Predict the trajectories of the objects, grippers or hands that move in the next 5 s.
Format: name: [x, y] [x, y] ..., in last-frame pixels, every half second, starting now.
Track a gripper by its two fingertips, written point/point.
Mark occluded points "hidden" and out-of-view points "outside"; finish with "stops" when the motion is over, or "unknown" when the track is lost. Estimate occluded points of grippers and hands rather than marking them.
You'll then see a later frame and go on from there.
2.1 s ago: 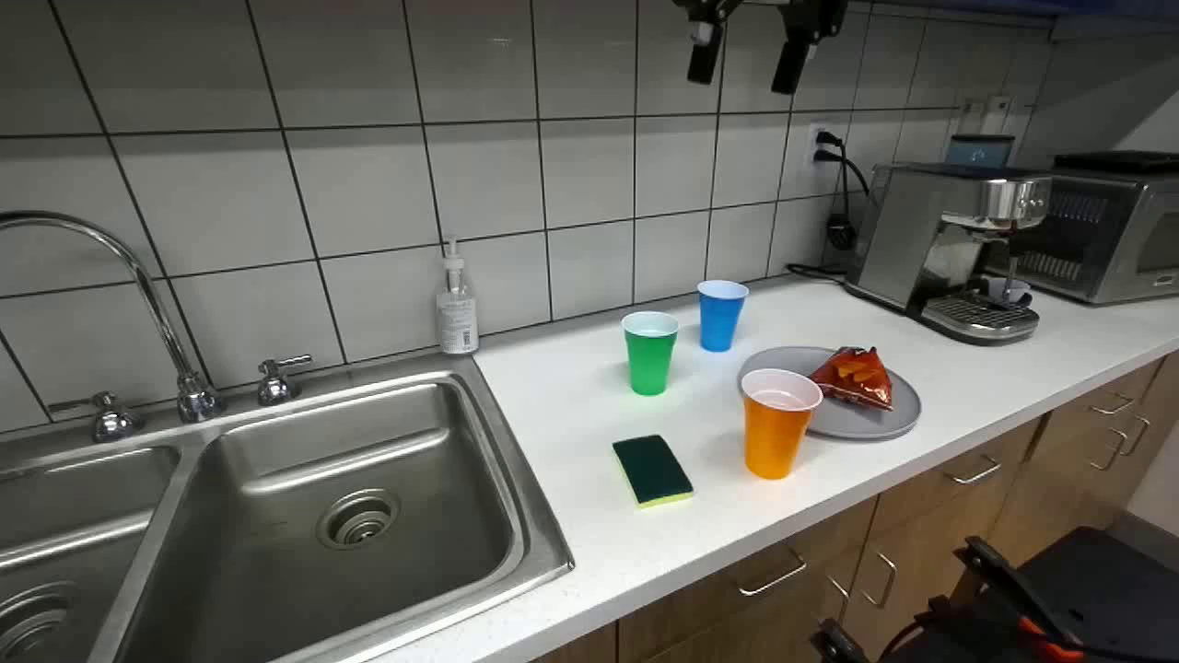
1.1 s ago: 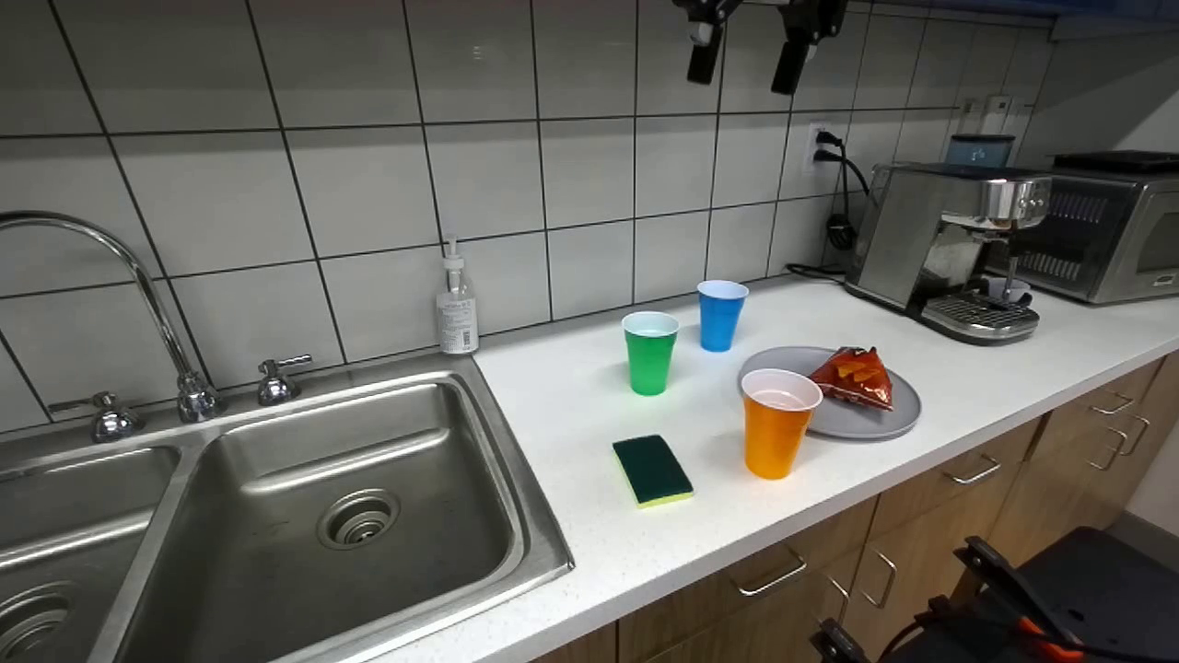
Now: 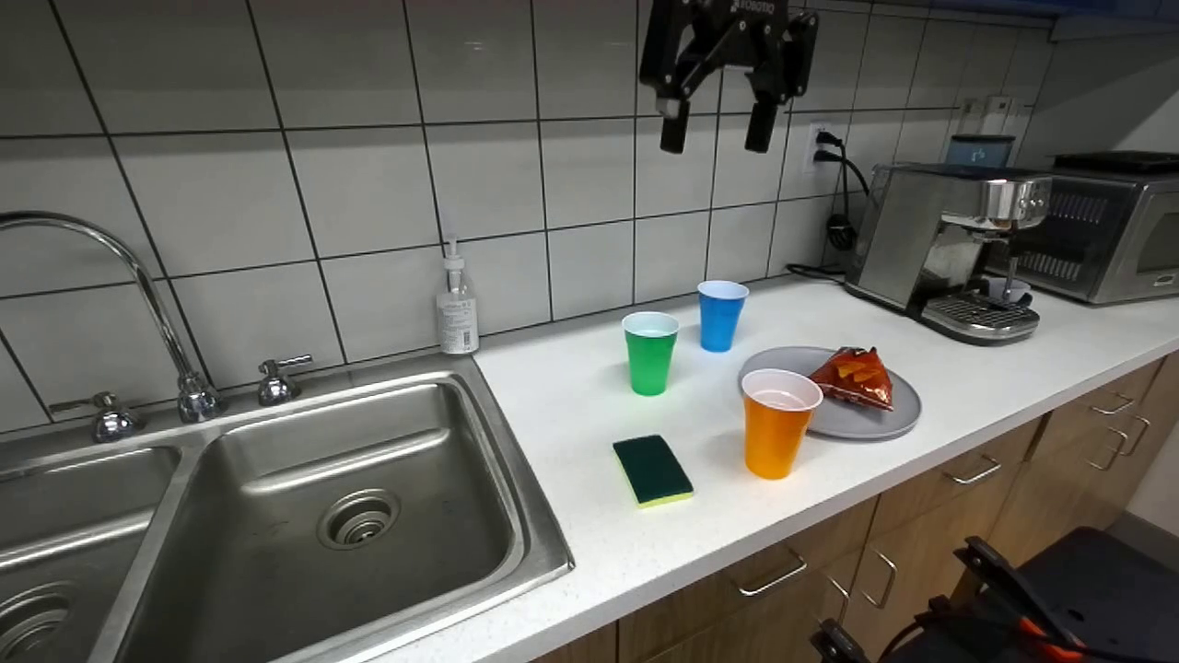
gripper: [751, 148]/[678, 150] [773, 183]/[705, 197] [800, 212]/[734, 224] [829, 246]/[765, 253] [843, 272]/[780, 278] [854, 287]/[791, 292] [855, 286]/[792, 291] [882, 279]/[818, 280] [896, 281]/[832, 278] [884, 302]/[824, 298] [891, 324]/[832, 321]

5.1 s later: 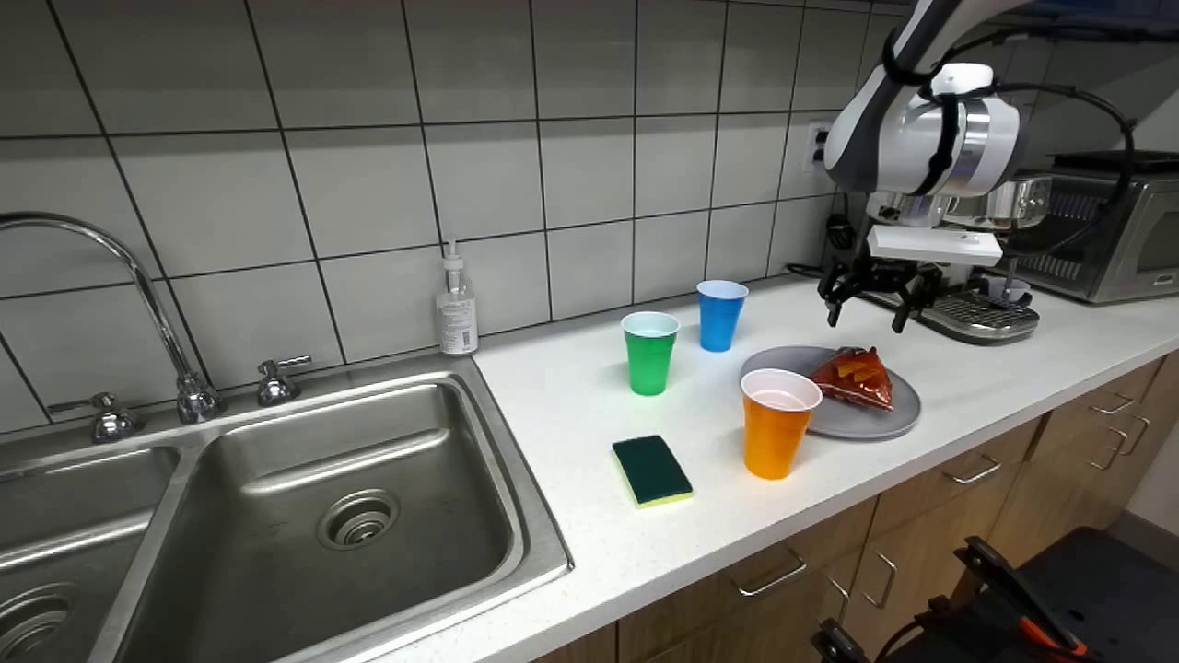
red snack bag: [853, 378] [853, 378] [853, 378] [853, 378] [851, 376] [847, 374] [856, 359] [877, 334] [908, 324] [929, 335] [934, 348]
gripper: [894, 329]/[835, 326] [891, 346]/[833, 343] [881, 355]/[825, 352] [881, 360]/[826, 357] [863, 365]/[840, 364] [849, 364]/[848, 364] [848, 345]/[848, 345] [873, 316]/[873, 316] [923, 310]/[922, 310] [943, 324]/[942, 324] [947, 337]/[945, 336]

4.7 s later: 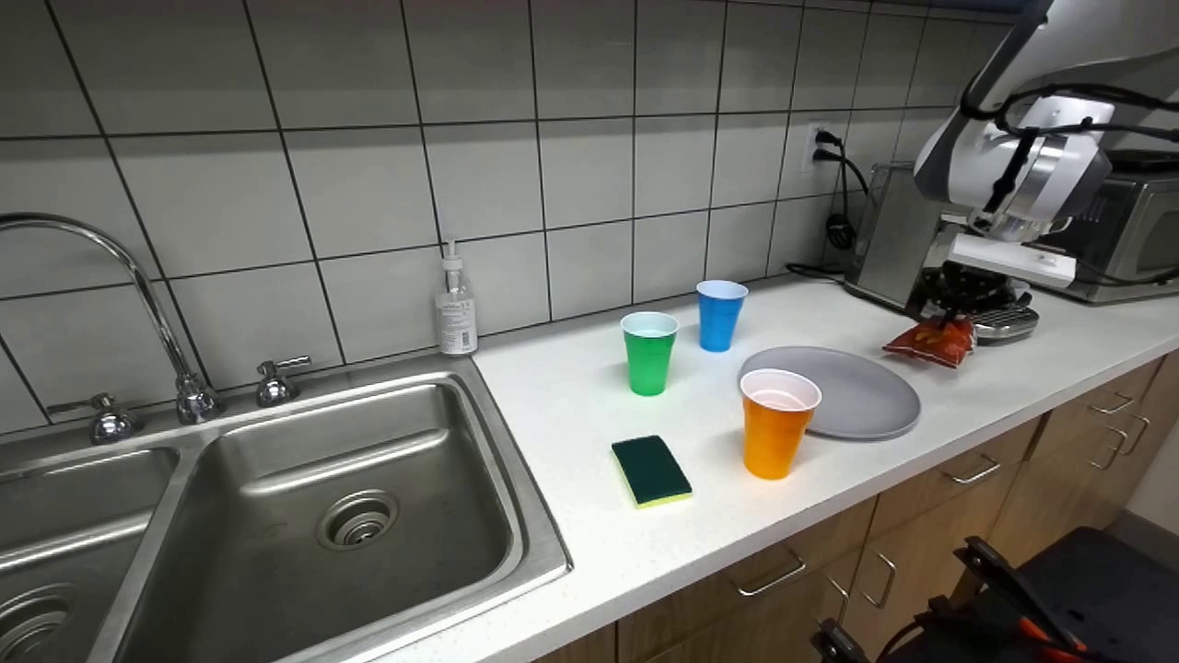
gripper: [944, 329]/[943, 329] [952, 338]/[936, 334] [963, 297]/[914, 288] [954, 275]/[895, 266] [917, 285]/[858, 282] [887, 297]/[834, 301] [866, 314]/[821, 323] [856, 327]/[814, 339] [854, 329]/[812, 342] [838, 346]/[796, 360] [827, 365]/[785, 381]

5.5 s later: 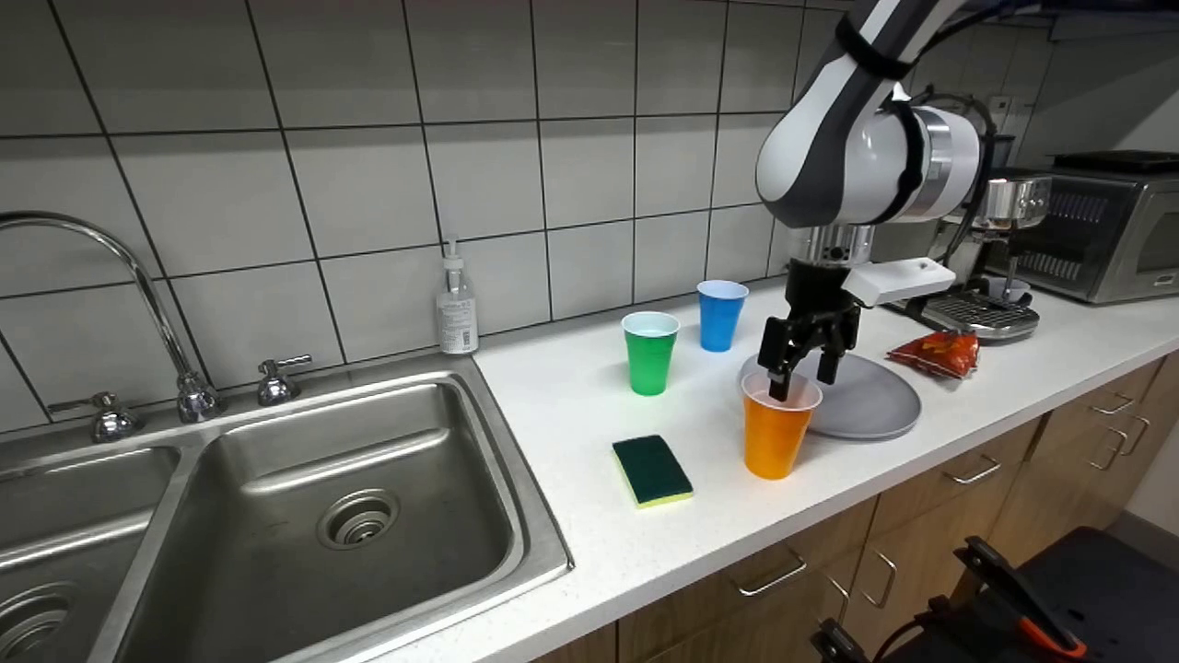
orange plastic cup: [777, 422] [777, 422] [776, 422] [766, 406] [769, 378] [806, 351] [851, 337] [877, 337] [887, 352] stops
gripper: [822, 382]/[781, 399] [807, 395]/[787, 405] [798, 401]/[796, 402] [792, 391]/[790, 391] [794, 360]/[791, 361] [836, 340]/[833, 340] [881, 325]/[878, 325] [913, 327]/[910, 327] [922, 344]/[919, 344] stops

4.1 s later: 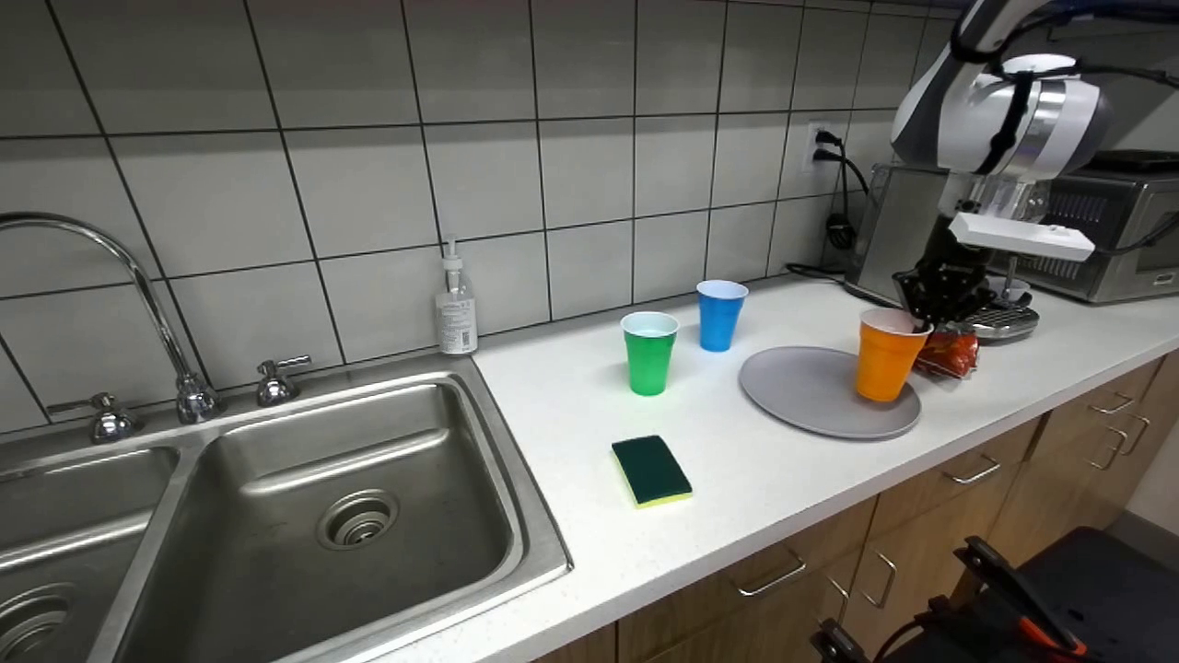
gripper: [922, 345]/[919, 344] [920, 337]/[917, 337] [921, 345]/[918, 344] [923, 350]/[915, 349] [935, 345]/[893, 340] [939, 324]/[880, 317] [912, 302]/[856, 297] [903, 296]/[848, 291] [901, 295]/[847, 290] [873, 300]/[821, 295] [830, 304]/[781, 298]

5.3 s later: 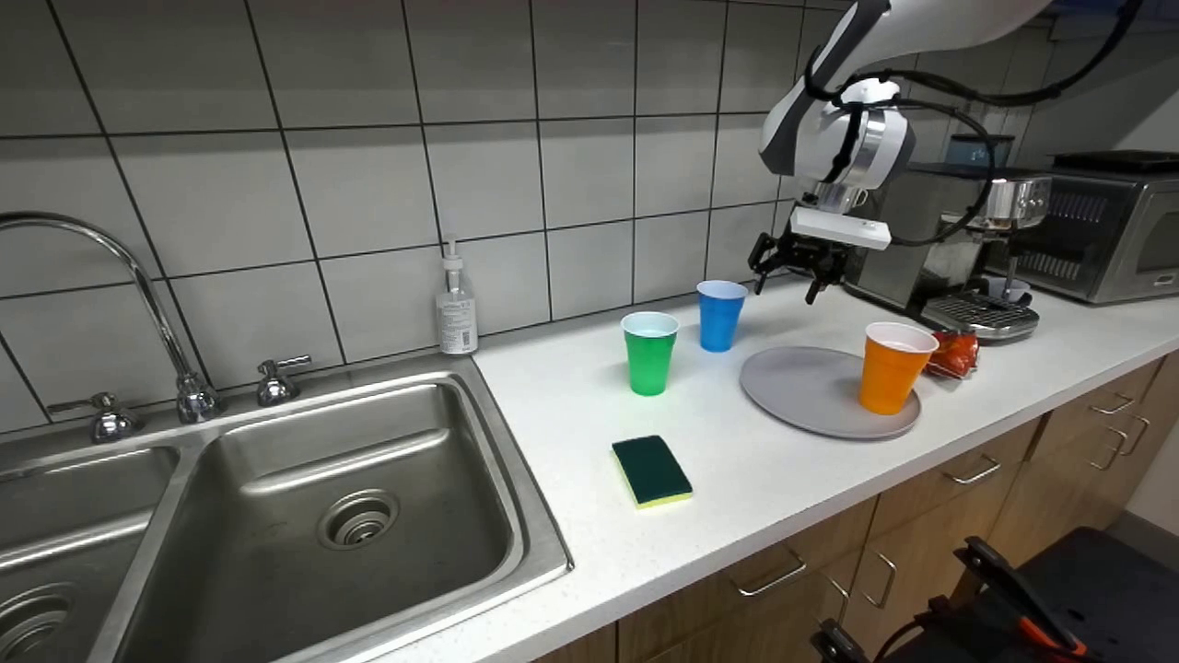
gripper: [807, 302]/[760, 295] [783, 295]/[738, 288] [776, 293]/[731, 285] [773, 297]/[729, 289] [773, 296]/[729, 289] [758, 325]/[714, 318] [750, 321]/[707, 314] stops

